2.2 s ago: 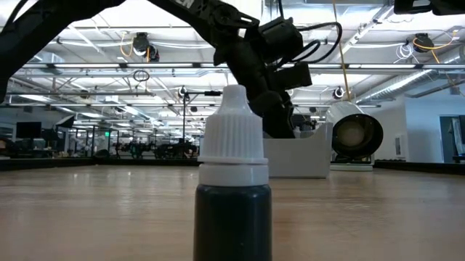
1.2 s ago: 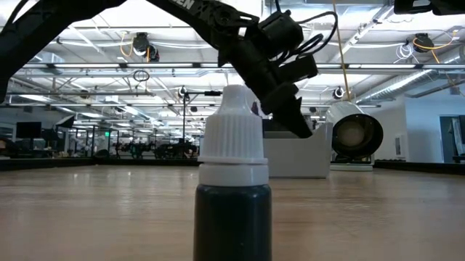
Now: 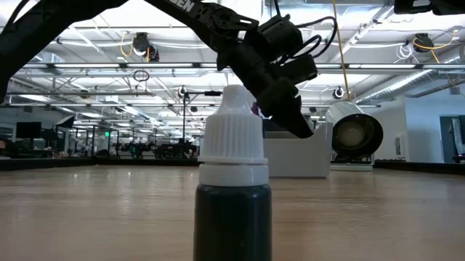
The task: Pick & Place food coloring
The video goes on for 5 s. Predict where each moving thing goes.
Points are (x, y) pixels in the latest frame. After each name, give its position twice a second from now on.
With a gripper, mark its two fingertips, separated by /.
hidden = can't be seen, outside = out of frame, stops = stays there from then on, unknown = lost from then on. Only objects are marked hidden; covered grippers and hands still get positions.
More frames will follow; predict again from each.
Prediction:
robot's left gripper: (314, 140)/(314, 140) (314, 141)/(314, 141) (310, 143)/(310, 143) (314, 137)/(314, 138) (292, 26)/(292, 21) outside outside outside (78, 7)/(78, 7) (90, 33)/(90, 33) (118, 62)/(118, 61)
robot's right gripper: outside outside outside outside outside outside outside outside outside outside (298, 15)/(298, 15)

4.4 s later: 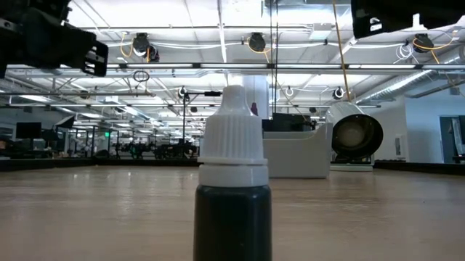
robot's left gripper: (95, 38)/(95, 38) (117, 53)/(116, 53) (119, 69)/(117, 68) (117, 71)/(117, 71) (117, 79)/(115, 78) (117, 81)/(114, 79) stops
robot's right gripper: outside (317, 15)/(317, 15) outside outside outside outside/(165, 42) (237, 49)/(180, 77) (241, 5)/(185, 53) (210, 56)/(167, 90) (214, 125)/(172, 131) (198, 184)/(166, 168)

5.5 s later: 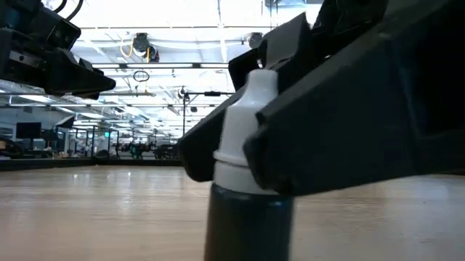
dark dropper bottle with white cap: (253, 181) hidden hidden (280, 77) (284, 110) (280, 127) hidden hidden hidden hidden hidden
robot's right gripper: (206, 163)/(177, 160) (184, 13)/(176, 27) outside (273, 69)/(275, 70) (280, 105)/(282, 106) (276, 122)/(279, 123) (270, 139)/(273, 139) (269, 141)/(272, 141) (257, 137)/(260, 137) (263, 143)/(267, 143) (266, 148)/(273, 147)

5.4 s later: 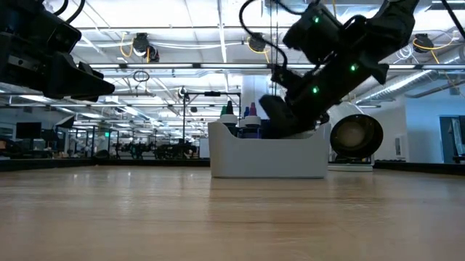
white plastic caddy: (269, 152) (269, 152) (269, 152) (269, 152) (269, 152) (261, 152) (259, 152) (258, 152) (256, 152) stops
robot's left gripper: (116, 87)/(113, 86) (117, 91)/(115, 90) (117, 114)/(117, 114) (157, 126)/(157, 126) (176, 137)/(176, 137) (182, 132)/(182, 132) (185, 136)/(185, 136) (200, 158)/(200, 158) (199, 159)/(199, 159) (185, 158)/(185, 158) (161, 94)/(161, 94)
robot's right gripper: (266, 143)/(273, 142) (300, 85)/(300, 85) (332, 113)/(332, 113) (345, 132)/(345, 132) (336, 157)/(336, 157) (319, 146)/(319, 146) (315, 146)/(315, 146) (309, 154)/(309, 154) (309, 166)/(309, 166) (320, 155)/(320, 155) (329, 85)/(329, 85)

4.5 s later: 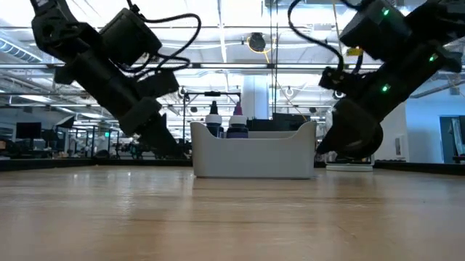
robot's left gripper: (185, 158)/(185, 158) (161, 94)/(161, 94) (116, 30)/(116, 30) (102, 21)/(102, 21) (97, 49)/(97, 49) (100, 52)/(100, 52) (110, 59)/(108, 58) stops
robot's right gripper: (320, 155)/(320, 155) (329, 85)/(329, 85) (351, 47)/(351, 47) (364, 46)/(364, 46) (367, 67)/(367, 67) (366, 74)/(366, 74) (362, 69)/(362, 69) stops

